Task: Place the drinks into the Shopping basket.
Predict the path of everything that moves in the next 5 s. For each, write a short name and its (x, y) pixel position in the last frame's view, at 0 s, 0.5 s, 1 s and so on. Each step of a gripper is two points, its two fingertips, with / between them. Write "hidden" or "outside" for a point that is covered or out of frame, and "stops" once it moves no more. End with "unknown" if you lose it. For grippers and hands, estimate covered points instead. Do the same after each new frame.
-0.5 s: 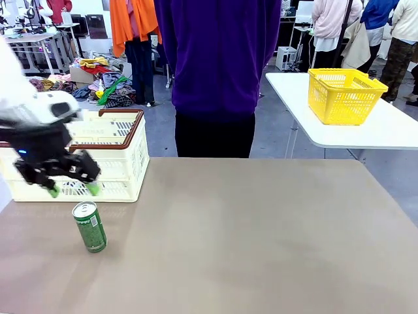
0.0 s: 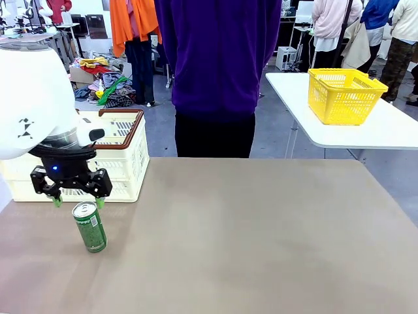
green soda can: (89, 227) (89, 227) (89, 227) (89, 227) (89, 229) (87, 232) (75, 212) (60, 159) (65, 99) (100, 124) (103, 128)
robot's left gripper: (101, 206)/(63, 204) (102, 211)/(65, 209) (110, 223)/(75, 221) (111, 223)/(77, 222) (107, 226)/(79, 224) (100, 233)/(77, 232) (96, 225)/(74, 223) (61, 142)/(40, 142) (77, 100)/(58, 100) (109, 123)/(94, 122) (111, 128)/(96, 127)

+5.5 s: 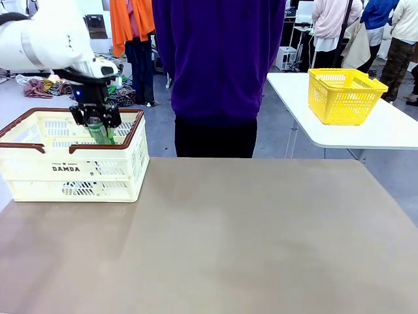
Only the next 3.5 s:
green soda can: (101, 137) (105, 146) (107, 159) (107, 175) stops
robot's left gripper: (112, 137)/(96, 136) (115, 152)/(99, 151) (116, 152)/(98, 151) (119, 152)/(94, 150) (116, 137)/(91, 136) (78, 78)/(64, 92) outside/(6, 141) (6, 108)/(14, 137)

